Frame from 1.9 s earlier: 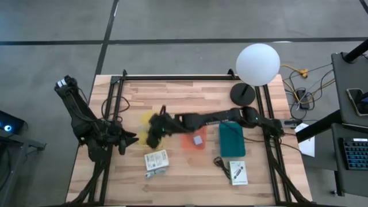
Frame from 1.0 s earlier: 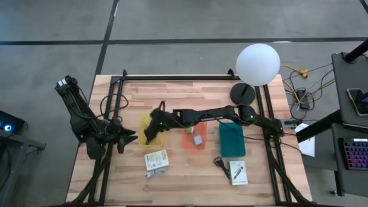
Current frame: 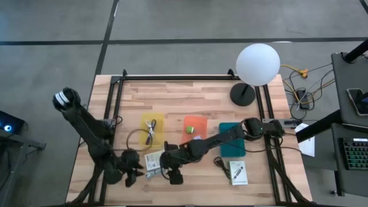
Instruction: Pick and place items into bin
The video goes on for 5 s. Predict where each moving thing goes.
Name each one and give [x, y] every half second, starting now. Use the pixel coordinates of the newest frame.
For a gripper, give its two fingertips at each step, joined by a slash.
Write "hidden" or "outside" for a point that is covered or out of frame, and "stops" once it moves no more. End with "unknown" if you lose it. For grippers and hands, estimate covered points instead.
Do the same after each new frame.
grey coiled cable: [156, 172] [156, 172] [156, 172] [156, 172] [156, 171] [153, 158] [148, 141] [145, 128] [145, 128] [145, 127] [151, 130]
robot's left gripper: [143, 169]/[144, 174] [148, 179]/[149, 184] [153, 172]/[154, 178] [153, 171]/[154, 176] [153, 174]/[153, 174] [153, 168]/[153, 169] [147, 147]/[147, 147] [142, 133]/[142, 133] [142, 132]/[142, 132] [143, 129]/[143, 129] [149, 127]/[149, 127]
robot's right gripper: [167, 175]/[166, 168] [171, 184]/[170, 176] [168, 180]/[167, 172] [167, 180]/[167, 172] [167, 180]/[167, 172] [165, 173]/[165, 165] [171, 156]/[174, 149] [170, 158]/[174, 150] [171, 160]/[174, 152] [170, 159]/[174, 152] [171, 162]/[176, 155]

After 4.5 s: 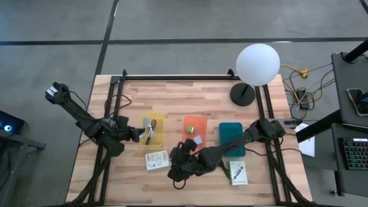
grey coiled cable: [145, 127] [151, 130] [157, 133] stops
robot's left gripper: [143, 129]/[143, 129] [149, 127]/[149, 127] [149, 129]/[152, 127] [156, 131]/[158, 134] [155, 166]/[156, 170] [151, 165]/[151, 165] [144, 162]/[144, 162] [144, 163]/[144, 163] [145, 162]/[145, 162] [150, 162]/[150, 162] [150, 162]/[150, 162]
robot's right gripper: [170, 159]/[174, 152] [171, 162]/[176, 155] [172, 162]/[176, 155] [172, 162]/[176, 155] [174, 166]/[176, 158] [171, 164]/[174, 157] [171, 164]/[175, 158] [169, 165]/[172, 160] [199, 139]/[201, 135] [193, 123]/[196, 120] [190, 123]/[193, 120]

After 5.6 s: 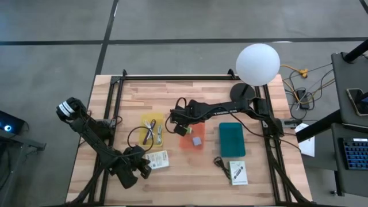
white box with printed label: [157, 160] [157, 161] [156, 164] [154, 168] [153, 172] [153, 174] [154, 174] [156, 175] [157, 176] [155, 174] [156, 171]
robot's left gripper: [150, 162]/[150, 162] [150, 166]/[150, 166] [150, 167]/[150, 167] [147, 180]/[147, 180] [143, 176]/[143, 176] [138, 177]/[138, 177] [143, 179]/[143, 179] [145, 178]/[145, 178] [148, 175]/[148, 175] [152, 176]/[152, 176] [152, 178]/[152, 178]
robot's right gripper: [182, 119]/[184, 116] [175, 134]/[176, 129] [163, 175]/[163, 171] [163, 172]/[163, 168] [165, 173]/[165, 169] [166, 174]/[167, 170] [169, 173]/[169, 170] [169, 176]/[170, 172] [166, 180]/[166, 176] [151, 173]/[151, 169] [151, 173]/[152, 169]

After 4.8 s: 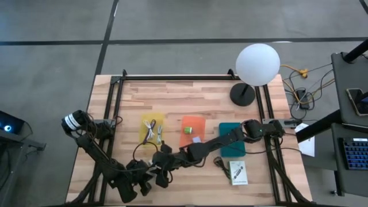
white box with printed label: [155, 171] [156, 170] [160, 170] [163, 169] [165, 168] [165, 168] [165, 168] [164, 168] [163, 168] [167, 165] [169, 164]
robot's left gripper: [152, 178]/[152, 178] [152, 177]/[152, 177] [153, 177]/[153, 177] [153, 177]/[153, 177] [153, 177]/[153, 177] [159, 172]/[159, 172] [155, 174]/[155, 174] [154, 174]/[154, 174] [156, 172]/[156, 172] [160, 166]/[160, 166] [164, 164]/[164, 164]
robot's right gripper: [151, 172]/[152, 168] [151, 175]/[151, 170] [146, 177]/[147, 172] [174, 160]/[175, 155] [178, 168]/[180, 164] [178, 168]/[180, 164] [182, 168]/[184, 163] [177, 169]/[178, 164] [177, 168]/[178, 164] [177, 170]/[178, 166] [169, 174]/[170, 170]

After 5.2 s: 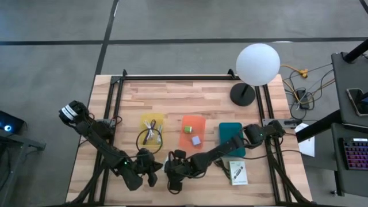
robot's right gripper: [169, 173]/[169, 169] [171, 172]/[171, 168] [170, 169]/[171, 165] [170, 164]/[171, 159] [172, 160]/[172, 155] [172, 165]/[173, 161] [168, 164]/[169, 160] [169, 165]/[170, 160] [170, 164]/[170, 160] [172, 162]/[172, 158] [173, 162]/[173, 158]

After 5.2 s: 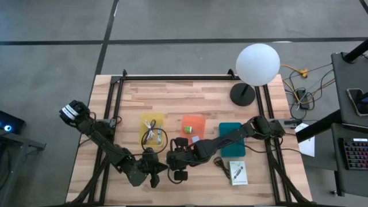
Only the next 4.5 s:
robot's right gripper: [173, 162]/[173, 158] [175, 163]/[176, 159] [176, 168]/[176, 164] [174, 167]/[174, 162] [174, 170]/[174, 161] [171, 171]/[173, 163] [169, 170]/[173, 163] [167, 169]/[172, 163] [174, 166]/[177, 161] [179, 165]/[179, 164]

